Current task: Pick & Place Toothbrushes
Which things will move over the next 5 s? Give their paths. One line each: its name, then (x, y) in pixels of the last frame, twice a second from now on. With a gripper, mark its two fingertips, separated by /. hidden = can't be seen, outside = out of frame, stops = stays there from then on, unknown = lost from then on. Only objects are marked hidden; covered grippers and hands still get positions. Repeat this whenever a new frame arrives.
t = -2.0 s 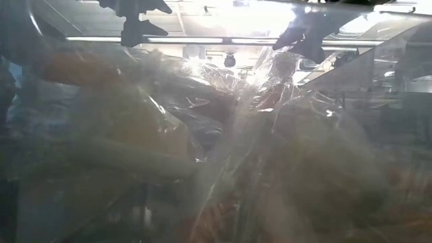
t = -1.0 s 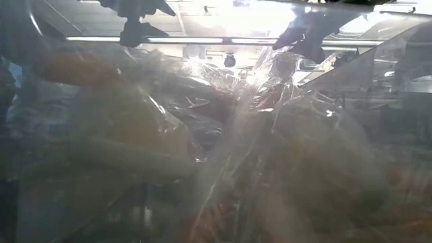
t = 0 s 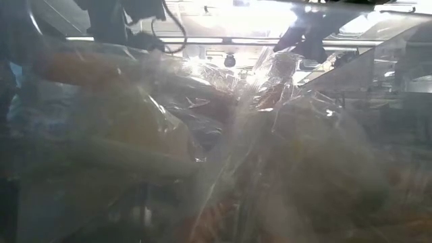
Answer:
robot's left gripper: (121, 109)/(133, 104) (108, 125)/(121, 125) (116, 136)/(127, 137) (113, 143)/(124, 144) (114, 143)/(125, 144) (114, 143)/(125, 144) (117, 143)/(119, 143) (125, 131)/(126, 131) (193, 73)/(193, 73) outside outside
robot's right gripper: (275, 51)/(281, 60) (275, 52)/(282, 61) (275, 52)/(282, 61) (275, 52)/(282, 61) (275, 52)/(282, 61) (275, 52)/(282, 61) (275, 52)/(282, 61) (275, 52)/(282, 61) (275, 52)/(282, 61) (268, 17)/(267, 30) (242, 4)/(241, 17)

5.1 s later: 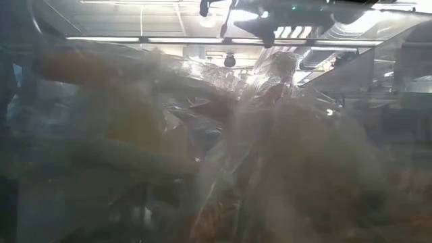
robot's left gripper: outside (245, 3)/(245, 3) (245, 1)/(245, 0) (245, 3)/outside (244, 6)/outside (243, 10)/outside (229, 8)/outside (228, 20)/(230, 10) stops
robot's right gripper: (235, 9)/(236, 22) (227, 11)/(227, 23) (227, 18)/(227, 19) (227, 19)/(227, 20) (227, 22)/(227, 23) (227, 23)/(227, 24) (241, 42)/(241, 42) (277, 77)/(277, 77) (288, 110)/(289, 110) (294, 128)/(295, 128) (293, 129)/(301, 130)

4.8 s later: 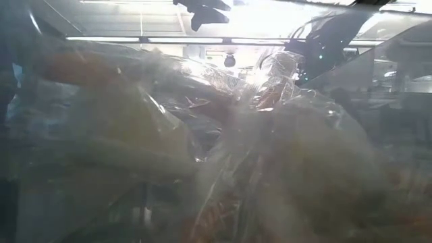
robot's left gripper: (227, 21)/(230, 11) (227, 22)/(230, 11) (227, 22)/(230, 11) (227, 22)/(230, 12) (227, 22)/(231, 10) (178, 55)/(187, 46) (146, 59)/(161, 57) (147, 75)/(163, 76) (133, 86)/(145, 90) (75, 88)/(86, 92) (126, 116)/(135, 116)
robot's right gripper: (293, 128)/(298, 130) (290, 125)/(300, 128) (282, 91)/(290, 96) (271, 38)/(275, 48) (267, 20)/(269, 33) (266, 18)/(267, 30) (266, 22)/(268, 34) (270, 32)/(271, 43) (270, 33)/(272, 43) (270, 33)/(272, 44) (270, 37)/(272, 46)

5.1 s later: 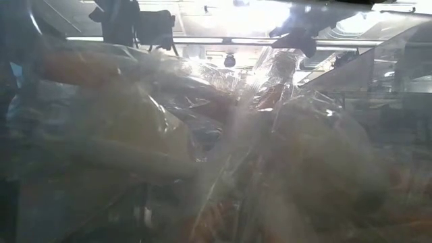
toothbrush pack in clear plastic bag: hidden hidden hidden hidden hidden hidden hidden hidden (205, 65) (206, 24) hidden
robot's left gripper: (122, 118)/(132, 118) (135, 130)/(152, 128) (135, 145)/(150, 145) (137, 156)/(153, 155) (138, 157)/(150, 156) (143, 158)/(147, 158) (168, 138)/(169, 138) (207, 93)/(207, 92) (222, 60)/(222, 60) (233, 30)/(233, 30) (234, 23)/(234, 23)
robot's right gripper: (270, 37)/(272, 46) (270, 37)/(272, 46) (270, 37)/(272, 46) (270, 38)/(273, 47) (271, 39)/(273, 48) (272, 41)/(274, 50) (272, 41)/(274, 50) (272, 41)/(274, 50) (272, 41)/(275, 50) (276, 45)/(278, 54) (278, 47)/(280, 56)

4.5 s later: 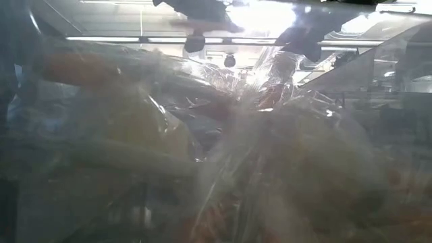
toothbrush pack in clear plastic bag: (206, 24) hidden hidden hidden hidden hidden (239, 105) (236, 105) stops
robot's left gripper: (233, 30)/(233, 30) (234, 23)/(234, 23) outside outside (292, 30)/(293, 29) (285, 37)/(286, 36) (276, 56)/(301, 33) (264, 43)/(284, 23) (241, 47)/(253, 36) (242, 45)/(250, 33) (232, 58)/(240, 49)
robot's right gripper: (276, 45)/(278, 54) (278, 47)/(280, 56) (282, 54)/(284, 61) stops

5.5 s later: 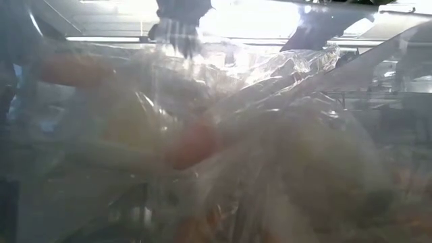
robot's left gripper: (190, 60)/(196, 55) (169, 51)/(175, 47) (185, 85)/(190, 79) (141, 95)/(147, 90) (105, 109)/(114, 104) (106, 108)/(116, 102) (110, 108)/(119, 102) (114, 129)/(122, 126) (107, 153)/(115, 153) (106, 160)/(114, 161) (105, 161)/(113, 162)

